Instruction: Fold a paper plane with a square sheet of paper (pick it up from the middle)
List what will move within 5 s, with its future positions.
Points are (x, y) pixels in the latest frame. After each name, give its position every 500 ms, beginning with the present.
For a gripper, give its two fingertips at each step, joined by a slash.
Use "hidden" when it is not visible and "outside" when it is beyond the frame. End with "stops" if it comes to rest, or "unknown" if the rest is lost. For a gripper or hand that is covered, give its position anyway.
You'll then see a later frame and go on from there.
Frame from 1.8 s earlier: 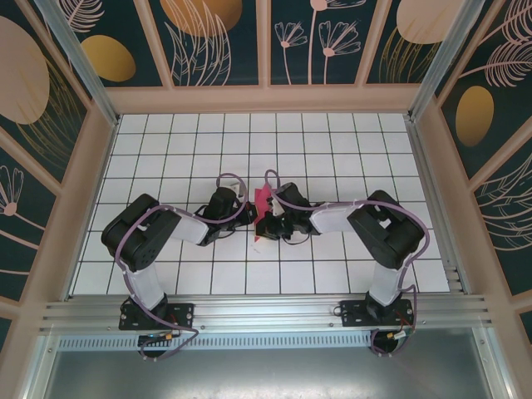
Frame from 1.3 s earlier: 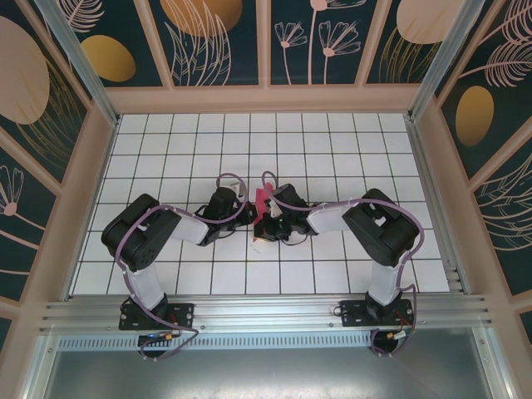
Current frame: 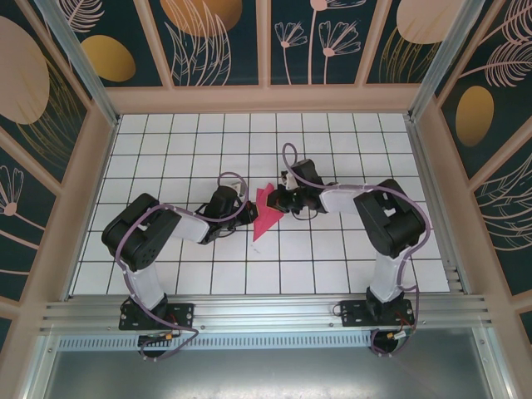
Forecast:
robot's right gripper: (266, 204)/(267, 205) (267, 207)/(268, 208) (264, 197)/(265, 198) (268, 198)/(269, 199) (269, 191)/(270, 192) (271, 189)/(273, 190) (275, 183)/(276, 184) (274, 176)/(275, 176) (271, 189)/(273, 189) stops

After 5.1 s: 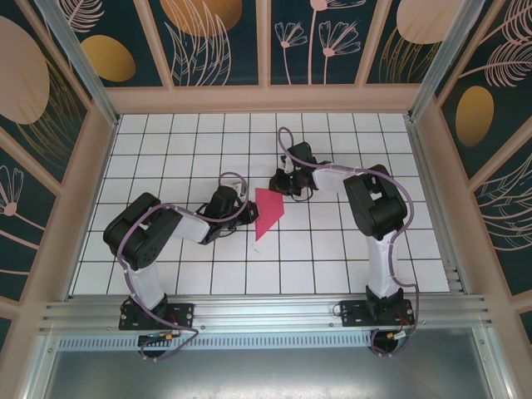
robot's left gripper: (257, 211)/(257, 211) (257, 211)/(257, 211) (257, 211)/(257, 211) (257, 211)/(257, 211) (257, 211)/(257, 211) (257, 211)/(257, 211) (257, 211)/(257, 211) (257, 211)/(257, 211) (254, 211)/(258, 210) (249, 203)/(253, 203) (259, 213)/(260, 213)
robot's right gripper: (270, 188)/(272, 189) (272, 185)/(274, 186) (274, 187)/(276, 188) (276, 188)/(277, 188) (275, 188)/(277, 188) (268, 207)/(269, 208) (264, 217)/(266, 218) (262, 221)/(263, 222) (259, 224)/(263, 225) (280, 202)/(287, 205) (280, 205)/(288, 209)

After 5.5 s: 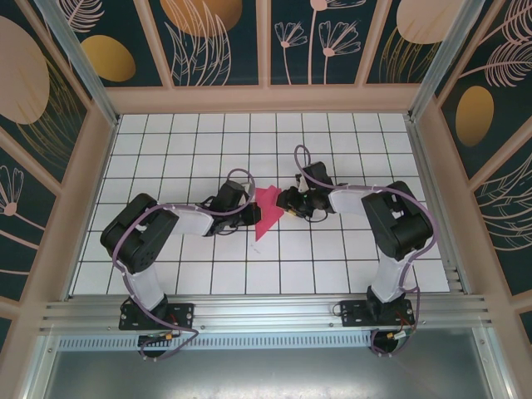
red folded paper: (268, 209) (268, 209) (269, 211) (268, 211) (268, 212) (268, 206) (269, 190) (270, 177) (269, 172) stops
robot's left gripper: (259, 215)/(260, 215) (261, 216)/(261, 216) (262, 218)/(263, 218) (262, 218)/(263, 218) (262, 220)/(263, 219) (257, 219)/(262, 218) (252, 205)/(264, 201) (268, 200)/(272, 198) (263, 194)/(268, 192) (262, 197)/(266, 194) (269, 201)/(271, 197)
robot's right gripper: (277, 205)/(285, 209) (272, 202)/(279, 206) (270, 198)/(277, 202) (269, 197)/(272, 199) (270, 198)/(273, 200) (270, 199)/(271, 199) (275, 177)/(275, 178) (276, 165)/(276, 165) (276, 159)/(276, 159) (276, 160)/(277, 160) (272, 156)/(273, 156)

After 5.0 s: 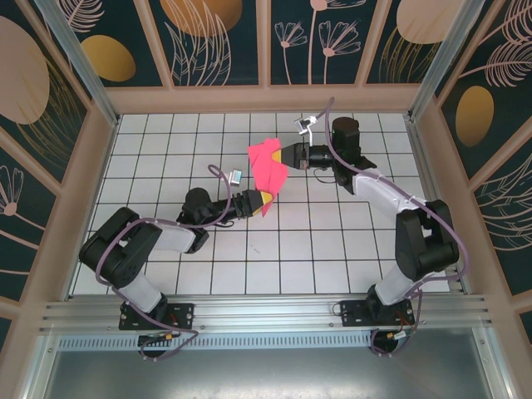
red folded paper: (268, 170) (268, 171) (268, 170) (266, 165) (265, 165) (264, 162) (267, 160) (267, 158) (269, 154) (303, 158) (290, 216)
robot's left gripper: (269, 201)/(271, 198) (269, 198)/(270, 197) (269, 197)/(269, 197) (269, 192)/(269, 192) (269, 191)/(269, 191) (269, 190)/(269, 189) (269, 191)/(269, 191) (269, 193)/(270, 193) (268, 193)/(269, 193) (236, 188)/(248, 185) (201, 192)/(216, 185)
robot's right gripper: (273, 156)/(273, 156) (271, 156)/(271, 156) (271, 156)/(272, 156) (280, 158)/(284, 160) (266, 172)/(270, 172) (263, 172)/(263, 172) (265, 168)/(265, 168) (265, 166)/(265, 166) (265, 163)/(266, 163) (301, 164)/(302, 164) (293, 219)/(295, 218)

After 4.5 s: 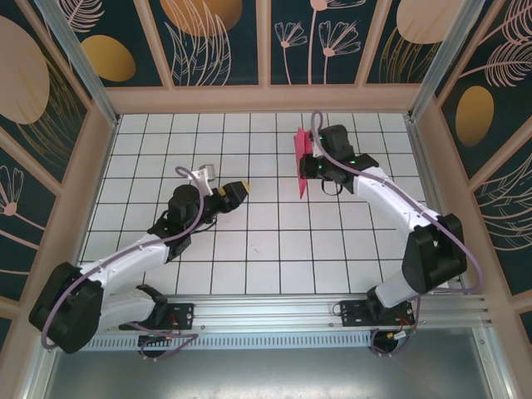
red folded paper: (303, 158) (290, 216) (283, 216) (278, 218) (276, 219) (273, 219) (272, 217) (271, 216) (270, 214) stops
robot's left gripper: (235, 188)/(247, 185) (201, 192)/(216, 185) (199, 196)/(214, 188) (209, 201)/(225, 194) (218, 205)/(234, 198) (238, 207)/(248, 195) (244, 211)/(248, 201) (251, 207)/(252, 205) (251, 205)/(252, 204) (253, 203)/(253, 202) (249, 202)/(256, 191)
robot's right gripper: (302, 165)/(302, 165) (293, 219)/(295, 218) (276, 223)/(287, 217) (273, 229)/(285, 221) (274, 224)/(279, 221) (267, 224)/(272, 221) (264, 225)/(270, 221) (264, 227)/(271, 222) (270, 231)/(279, 223) (277, 228)/(280, 224) (277, 223)/(278, 223)

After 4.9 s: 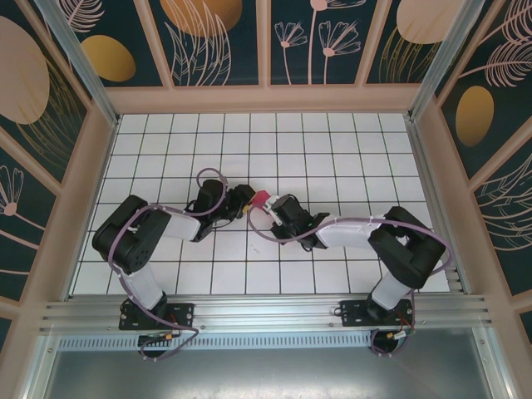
red folded paper: (269, 210) (268, 210) (267, 209) (266, 208) (265, 208) (264, 208) (260, 210) (256, 208) (256, 205) stops
robot's left gripper: (250, 202)/(255, 193) (248, 206)/(253, 195) (252, 208)/(256, 201) (255, 205)/(255, 204) (256, 205)/(256, 205) (253, 206)/(258, 196) (236, 201)/(244, 191) (233, 201)/(242, 194) (246, 202)/(253, 196) (255, 199)/(261, 193) (256, 199)/(261, 192)
robot's right gripper: (278, 223)/(279, 222) (272, 222)/(273, 221) (269, 224)/(271, 222) (269, 223)/(273, 219) (275, 222)/(279, 217) (275, 219)/(276, 218) (265, 222)/(265, 222) (255, 221)/(255, 221) (258, 216)/(258, 216) (259, 216)/(260, 216) (260, 214)/(263, 215)

